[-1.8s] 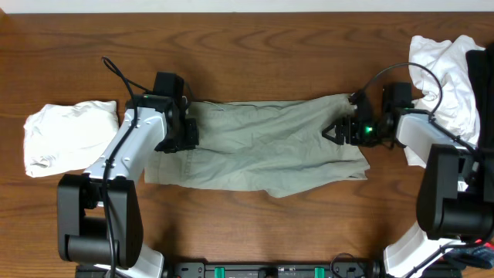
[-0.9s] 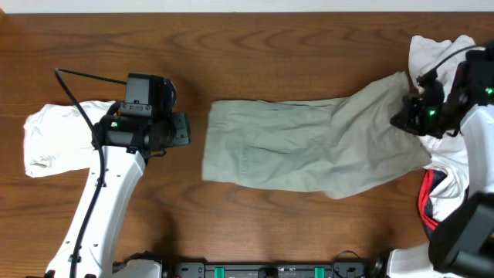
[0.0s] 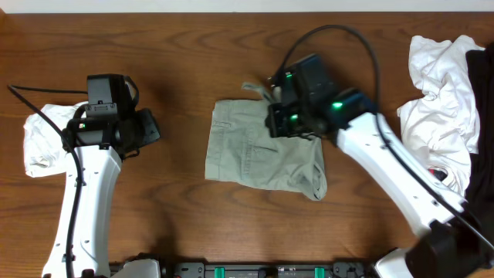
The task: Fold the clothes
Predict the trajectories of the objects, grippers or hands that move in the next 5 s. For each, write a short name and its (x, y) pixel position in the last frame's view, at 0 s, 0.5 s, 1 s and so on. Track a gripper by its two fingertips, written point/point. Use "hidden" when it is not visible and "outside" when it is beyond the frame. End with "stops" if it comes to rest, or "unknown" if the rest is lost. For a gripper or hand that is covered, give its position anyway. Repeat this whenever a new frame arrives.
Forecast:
khaki green shorts: (267, 144) (252, 148) (249, 148) (249, 148) (249, 148) (250, 148) (251, 148) (252, 148) (252, 148) (248, 150) (240, 156)
robot's left gripper: (141, 129)/(151, 126) (141, 131)/(151, 127) (141, 131)/(151, 127) (172, 131)/(183, 128) (200, 175)/(214, 174) (200, 184)/(220, 180) (205, 181)/(223, 172) (209, 184)/(227, 174) (211, 185)/(229, 174) (219, 173)/(220, 173) (190, 176)/(191, 176)
robot's right gripper: (264, 124)/(264, 124) (231, 127)/(234, 126) (205, 135)/(237, 124) (268, 136)/(302, 134) (290, 135)/(326, 134) (290, 135)/(326, 133) (290, 135)/(326, 134) stops

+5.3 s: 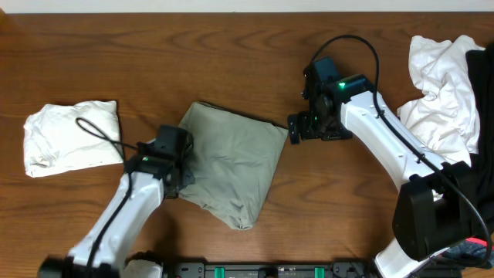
khaki green shorts: (230, 161) (229, 159) (229, 158) (228, 160) (229, 163) (229, 164) (230, 165) (230, 166) (234, 156) (213, 153) (160, 126)
robot's left gripper: (172, 180)/(176, 178) (155, 163)/(169, 157) (172, 151)/(182, 147) (188, 153)/(198, 150) (176, 133)/(187, 129) (168, 131)/(181, 126) (172, 183)/(191, 174) (184, 188)/(202, 176) (205, 158)/(208, 156) (188, 157)/(189, 157) (124, 107)/(125, 107)
robot's right gripper: (292, 139)/(328, 136) (287, 139)/(306, 134) (275, 129)/(276, 128) (272, 147)/(272, 147) (281, 171)/(281, 171) (280, 175)/(280, 175) (278, 173)/(279, 173) (278, 172)/(279, 172) (278, 172)/(279, 172) (293, 148)/(294, 148) (314, 126)/(317, 126)

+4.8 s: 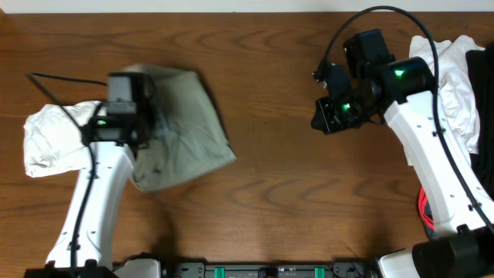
khaki green shorts: (174, 127) (131, 123) (91, 119) (78, 114) (70, 124) (73, 140) stops
robot's left gripper: (152, 119)/(153, 119) (80, 101)/(81, 101) (53, 118)/(53, 118) (48, 94)/(48, 94) (16, 128)/(27, 114) (2, 157)/(20, 119) (76, 100)/(105, 77) (191, 86)/(228, 88) (195, 96)/(232, 101) (154, 103)/(198, 108) (130, 153)/(179, 162)
robot's right gripper: (312, 124)/(316, 123) (315, 129)/(318, 128) (318, 130)/(322, 129) (320, 130)/(324, 129) (320, 130)/(325, 129) (321, 130)/(327, 128) (304, 128)/(340, 118) (298, 105)/(333, 94) (305, 89)/(333, 80) (331, 101)/(373, 85) (361, 157)/(410, 148)

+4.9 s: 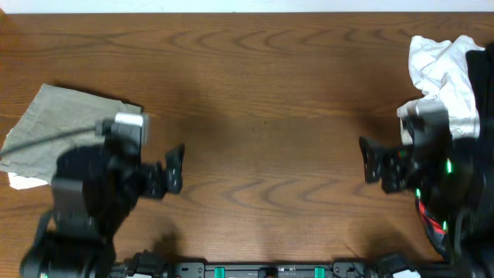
robot's left gripper: (134, 138)/(183, 147) (136, 170)/(181, 175) (136, 170)/(181, 175) (136, 170)/(181, 175) (136, 170)/(181, 175) (136, 170)/(181, 175) (136, 170)/(181, 175) (136, 170)/(181, 175) (135, 172)/(180, 176) (134, 182)/(178, 188) (125, 156)/(169, 157)
robot's right gripper: (361, 139)/(405, 129) (356, 187)/(401, 181) (356, 196)/(400, 191) (373, 199)/(419, 198) (374, 165)/(419, 166) (362, 155)/(406, 153) stops

